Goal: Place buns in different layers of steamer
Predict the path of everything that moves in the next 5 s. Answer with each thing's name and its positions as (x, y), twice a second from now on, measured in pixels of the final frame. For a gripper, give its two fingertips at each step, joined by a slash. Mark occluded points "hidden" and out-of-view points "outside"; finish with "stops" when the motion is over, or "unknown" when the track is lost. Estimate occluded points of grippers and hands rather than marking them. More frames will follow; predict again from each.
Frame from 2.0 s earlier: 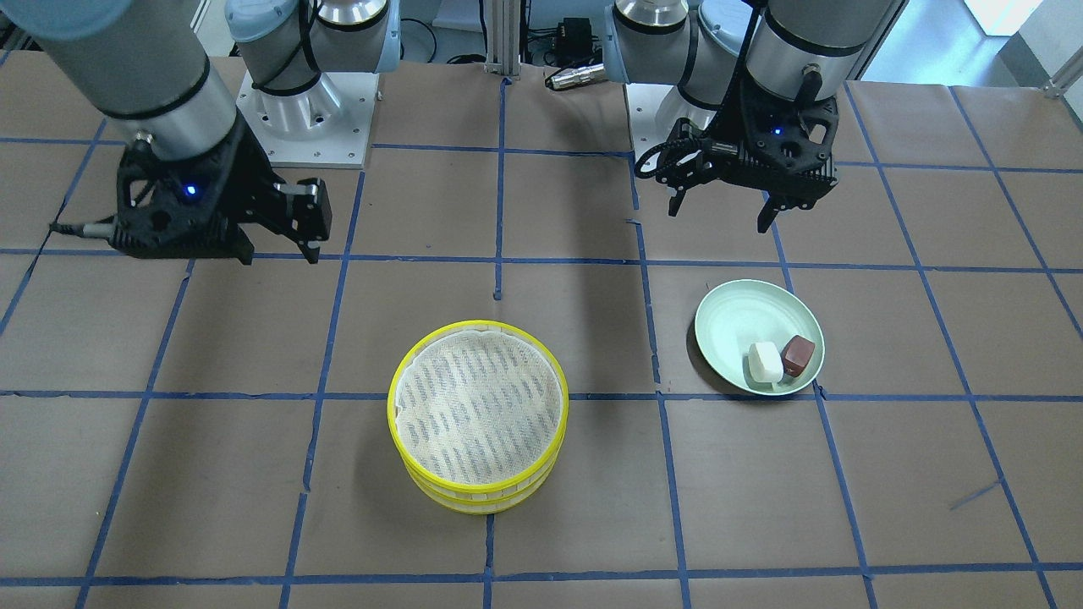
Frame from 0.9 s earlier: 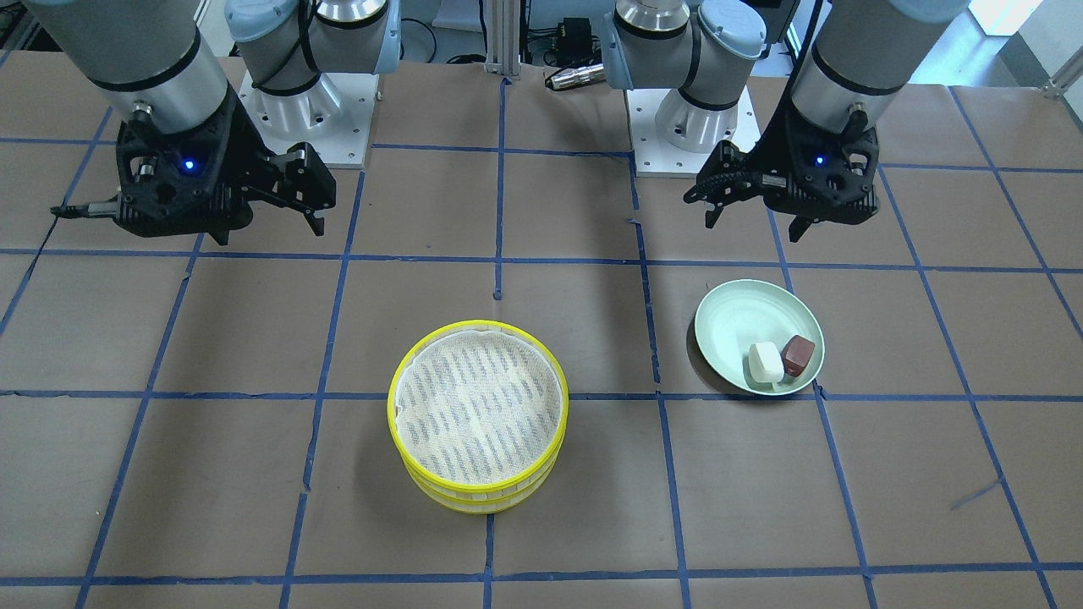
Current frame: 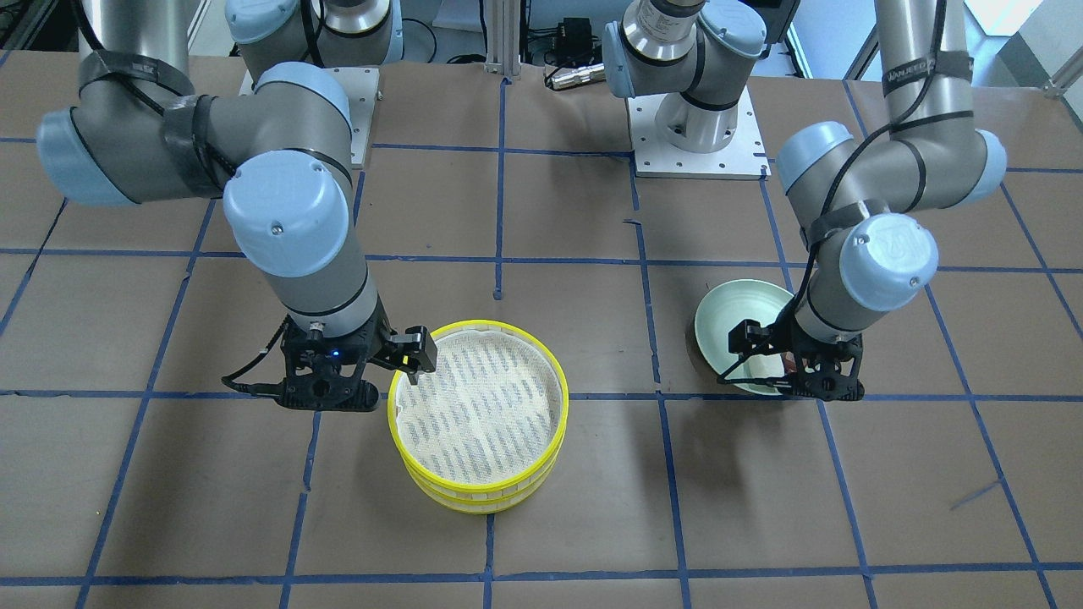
yellow-rimmed steamer layer: (477, 409) (475, 409) (472, 409) (465, 409) (427, 405) (389, 401) (354, 404) (319, 406) (295, 407) stops
white bun: (765, 360) hidden hidden hidden hidden hidden hidden hidden (737, 396) (608, 414) (479, 431)
robot's left gripper: (807, 359)/(744, 354) (801, 386)/(744, 382) (788, 387)/(759, 385) (792, 383)/(760, 381) (800, 361)/(740, 361) (792, 346)/(733, 347) (777, 350)/(726, 351) (761, 362)/(750, 363) (751, 375)/(745, 375) (570, 380)/(564, 380) (474, 409)/(462, 410)
robot's right gripper: (409, 378)/(336, 375) (419, 399)/(353, 393) (403, 399)/(378, 397) (385, 395)/(376, 394) (369, 380)/(362, 379) (287, 385)/(280, 384) (208, 391)/(200, 390) stops

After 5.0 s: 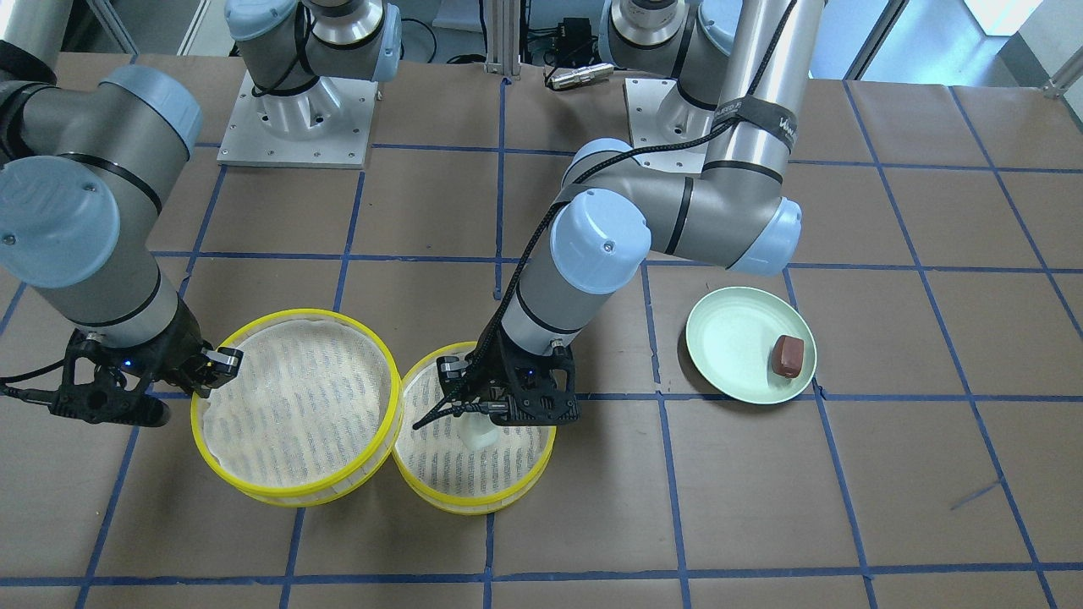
yellow-rimmed steamer layer: (296, 406) (329, 413) (361, 419) (395, 419) (429, 416) (464, 413) stops
brown bun: (787, 355) (787, 355) (787, 355) (788, 357) (789, 358) (790, 360) (792, 364) (738, 368) (662, 370) (589, 391) (520, 420)
robot's left gripper: (474, 409)/(462, 410) (531, 418)/(465, 413) (665, 406)/(598, 402) (792, 347)/(731, 339) (817, 340)/(759, 333) (817, 353)/(772, 348) (799, 356)/(790, 355) (773, 360)/(771, 360) (673, 362)/(671, 362) (569, 376)/(567, 376) (527, 399)/(502, 402)
robot's right gripper: (206, 389)/(198, 389) (203, 390)/(195, 389) (255, 389)/(247, 387) (371, 385)/(364, 383) (389, 384)/(382, 382) (388, 381)/(382, 379) (388, 377)/(381, 375) (393, 379)/(377, 374) (375, 374)/(310, 358) (296, 288)/(209, 278) (295, 218)/(206, 211)

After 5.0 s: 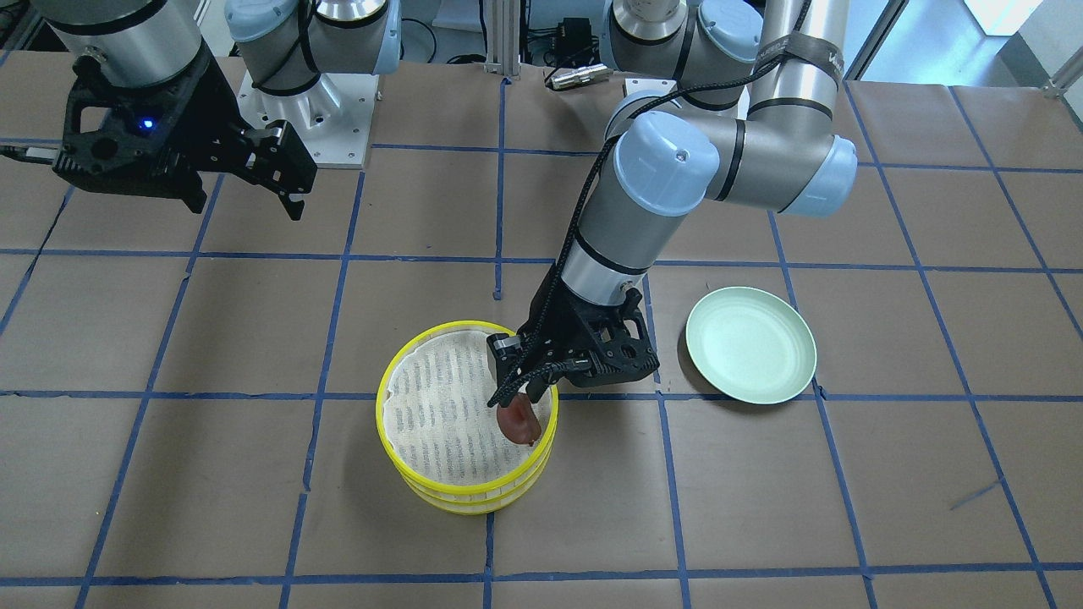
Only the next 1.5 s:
robot's left gripper: (527, 399)/(502, 402) (579, 393)/(512, 397) (736, 335)/(666, 331) (805, 213)/(730, 210)

